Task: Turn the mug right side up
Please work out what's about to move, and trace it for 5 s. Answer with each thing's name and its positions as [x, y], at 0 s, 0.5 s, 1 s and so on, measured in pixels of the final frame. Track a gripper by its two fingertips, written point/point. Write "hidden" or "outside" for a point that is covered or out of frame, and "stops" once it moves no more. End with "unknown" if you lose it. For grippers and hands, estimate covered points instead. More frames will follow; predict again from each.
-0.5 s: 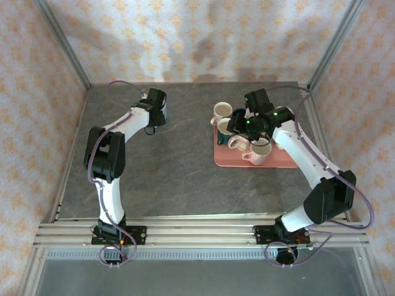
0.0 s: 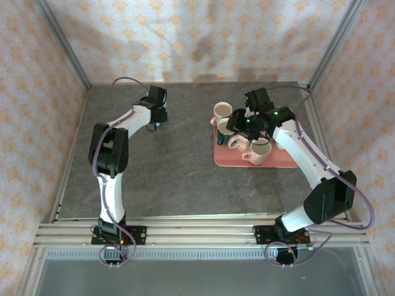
light blue mug: [159, 112] [160, 108] [160, 105] [161, 110] [158, 109] [160, 115] [158, 114] [157, 114] [159, 118] [174, 128] [209, 147]
left gripper: [163, 118]/[154, 109] [161, 116]/[153, 105] [160, 113]/[152, 100] [160, 123]/[157, 110] [158, 123]/[157, 110] [159, 128]/[158, 115] [158, 128]/[156, 115] [157, 128]/[155, 115] [157, 132]/[156, 118] [156, 138]/[158, 119] [154, 138]/[155, 128]
right gripper: [236, 117]/[230, 130] [211, 122]/[211, 135] [186, 128]/[191, 139] [170, 125]/[170, 138] [169, 121]/[168, 133] [175, 115]/[173, 126] [171, 118]/[169, 127] [166, 121]/[165, 128] [164, 121]/[164, 132] [179, 129]/[179, 136] [219, 145]/[215, 151]

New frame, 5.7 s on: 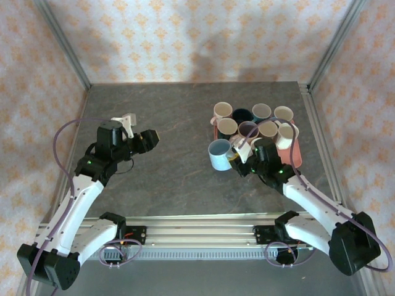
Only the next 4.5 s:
left gripper: [157, 143]/[156, 132] [157, 142]/[156, 131] [158, 140]/[158, 130] [161, 139]/[160, 128] [161, 138]/[160, 127] [150, 132]/[141, 126] [135, 131]/[110, 133] [131, 143]/[99, 150] [138, 140]/[108, 144] [143, 137]/[115, 139]
right gripper: [231, 152]/[228, 158] [235, 152]/[231, 158] [235, 152]/[232, 158] [236, 153]/[233, 160] [240, 152]/[235, 160] [253, 136]/[257, 140] [268, 118]/[287, 118] [270, 123]/[293, 123] [266, 127]/[291, 128] [262, 131]/[289, 133]

